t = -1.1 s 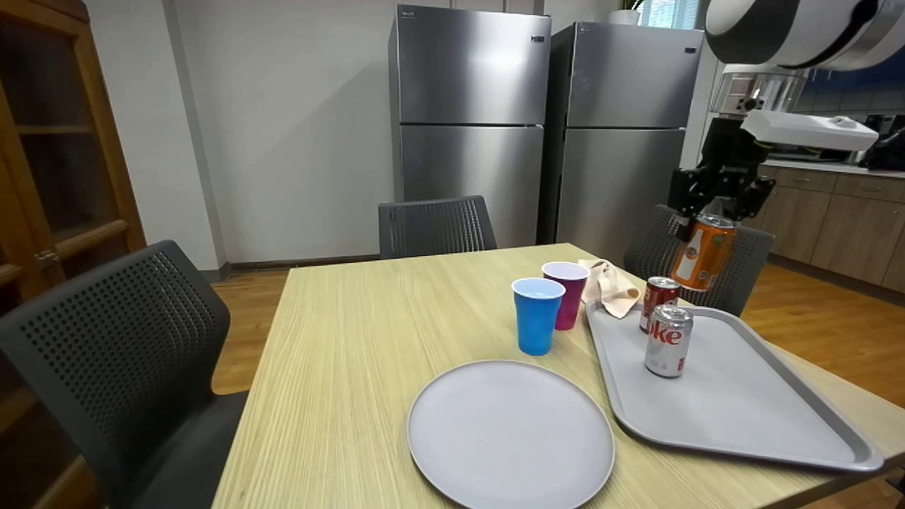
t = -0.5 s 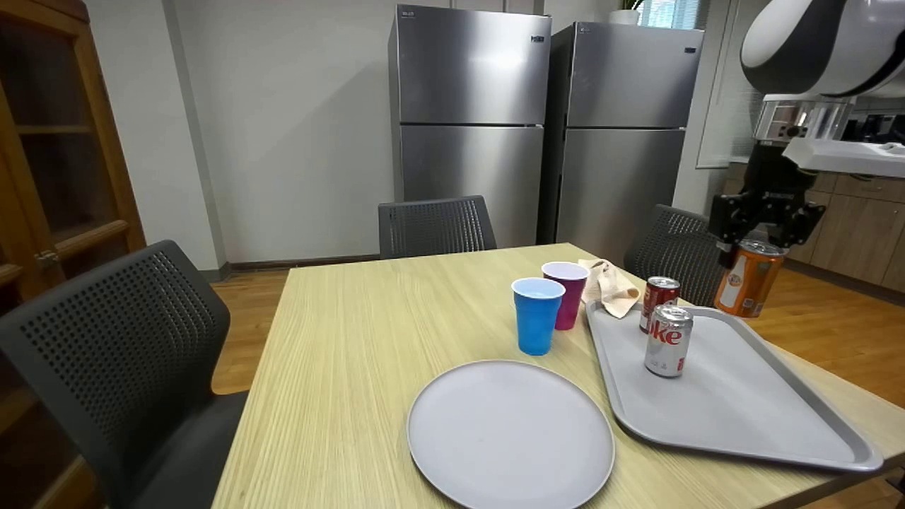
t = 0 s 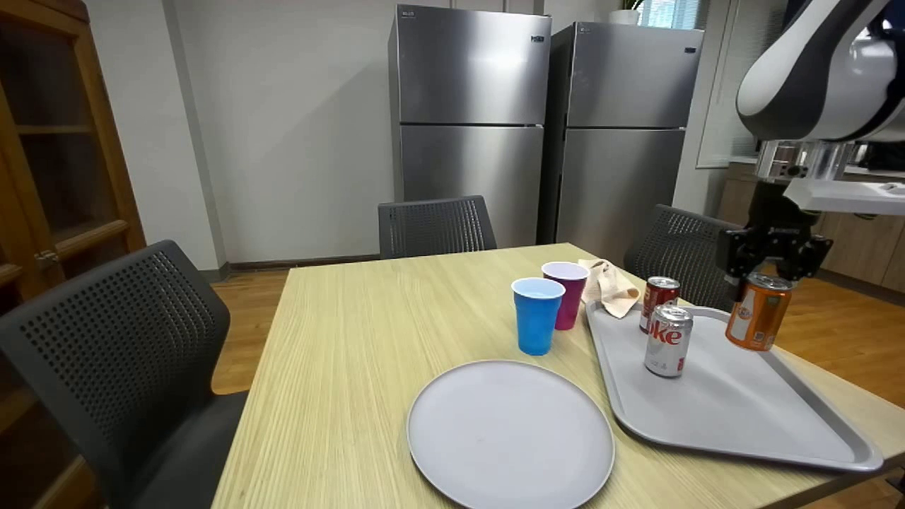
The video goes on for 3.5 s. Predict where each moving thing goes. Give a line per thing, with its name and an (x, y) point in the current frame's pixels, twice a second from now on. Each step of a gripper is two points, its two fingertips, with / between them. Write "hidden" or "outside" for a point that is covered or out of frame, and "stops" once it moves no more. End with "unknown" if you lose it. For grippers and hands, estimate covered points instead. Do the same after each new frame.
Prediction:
orange soda can: (759, 311) (762, 346) (760, 352) stops
gripper: (774, 301)/(737, 301) (778, 334)/(741, 334) (780, 340)/(739, 341) (776, 311)/(722, 311) (756, 269)/(705, 271) (706, 243)/(660, 246) (650, 235)/(608, 240) (644, 235)/(603, 240)

